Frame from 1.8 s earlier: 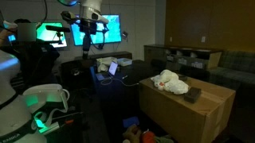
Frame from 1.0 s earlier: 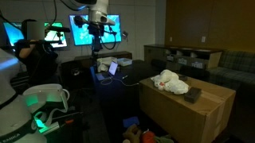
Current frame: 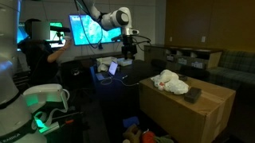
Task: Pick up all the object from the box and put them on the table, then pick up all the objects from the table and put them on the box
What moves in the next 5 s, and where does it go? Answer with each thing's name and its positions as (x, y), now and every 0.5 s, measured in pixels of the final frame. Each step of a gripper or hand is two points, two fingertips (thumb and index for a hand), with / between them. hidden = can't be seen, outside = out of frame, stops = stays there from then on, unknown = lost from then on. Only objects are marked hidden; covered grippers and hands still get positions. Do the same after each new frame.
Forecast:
white cloth: (165, 78) (165, 78) (165, 78) (165, 78) (166, 78) (166, 79) (164, 77) (150, 70) (145, 66) (139, 79) (143, 109)
operator's hand: (68, 40)/(71, 42) (69, 45)/(72, 47) (71, 49)/(74, 52) (70, 53)/(73, 55) (66, 52)/(69, 54) (61, 48)/(64, 50) (53, 37)/(56, 39) (38, 37)/(41, 39) (27, 27)/(31, 31) (17, 35)/(21, 39) outside
gripper: (134, 60)/(127, 60) (145, 63)/(137, 64) (154, 71)/(147, 71) (161, 78)/(153, 78) (162, 81)/(155, 80) (160, 81)/(157, 81) (157, 76)/(156, 76) (150, 60)/(148, 60) (145, 53)/(144, 53) (138, 60)/(138, 60) (137, 86)/(138, 85)

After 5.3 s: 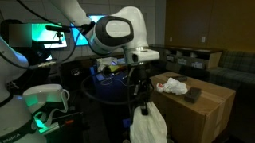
gripper: (146, 113)/(147, 112) outside outside outside outside outside outside outside outside outside outside

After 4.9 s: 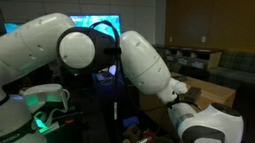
grey rectangular block: hidden hidden hidden hidden hidden hidden (167, 110) (151, 75) (146, 67) (148, 69) (152, 73)
operator's hand: outside outside outside (27, 81)/(32, 84) outside outside outside (52, 43)/(55, 45) (66, 46)/(69, 49) (69, 48)/(72, 50) (70, 49)/(73, 52)
gripper: outside outside outside outside outside outside (164, 122)/(164, 121) (148, 79)/(148, 80) (143, 70)/(143, 71) (149, 74)/(148, 75) (153, 79)/(151, 79)

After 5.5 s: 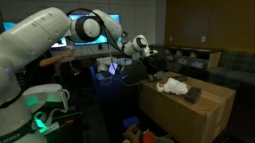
dark flat bar: (178, 79) (178, 79) (178, 79) (178, 79) (178, 79) (178, 79) (178, 79) (178, 79) (177, 75) (175, 68) (172, 65)
operator's hand: (71, 50)/(74, 53) (70, 45)/(72, 47) (70, 42)/(73, 45) (73, 45)/(76, 48) (77, 50)/(80, 53) (81, 53)/(83, 55) (83, 56)/(86, 59) (81, 55)/(84, 58) (76, 55)/(80, 57) outside outside
gripper: (156, 79)/(155, 80) (158, 75)/(153, 76) (159, 67)/(154, 69) (164, 65)/(158, 67) (175, 73)/(167, 71) (176, 79)/(167, 77) (180, 82)/(170, 79) (181, 83)/(174, 80) (178, 79)/(172, 77) (178, 70)/(172, 68) (178, 66)/(171, 66)

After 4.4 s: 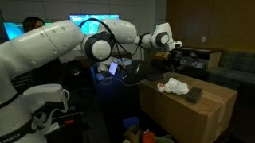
dark flat bar: (175, 69) (172, 65) (172, 65) (170, 72) (164, 92) (155, 126) hidden hidden hidden hidden hidden
gripper: (177, 71)/(171, 70) (178, 67)/(172, 66) (176, 65)/(170, 65) (170, 71)/(165, 70) (162, 90)/(158, 88) (151, 131)/(150, 124) outside/(152, 140) outside outside outside (157, 141)/(163, 132)

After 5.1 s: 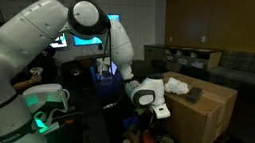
orange plush carrot with green leaves: (155, 139) (154, 140) (152, 141) (152, 140) (152, 137) (149, 127) (155, 100) (164, 72) (168, 64) (171, 70) (177, 77)
operator's hand: (36, 75)/(41, 77) (34, 77)/(38, 80) (33, 79)/(38, 81) (32, 74)/(37, 76) (31, 65)/(36, 68) (31, 50)/(35, 52) (38, 43)/(42, 45) (63, 39)/(67, 41) (79, 45)/(82, 48) (85, 50)/(88, 53) (83, 51)/(86, 52)
gripper: (156, 140)/(161, 129) (150, 141)/(154, 130) outside/(151, 134) outside/(149, 139) (148, 141)/(148, 140) (144, 127)/(144, 125) (149, 101)/(149, 100) (161, 70)/(161, 70) (165, 64)/(164, 64) (169, 71)/(168, 70) (176, 77)/(175, 76)

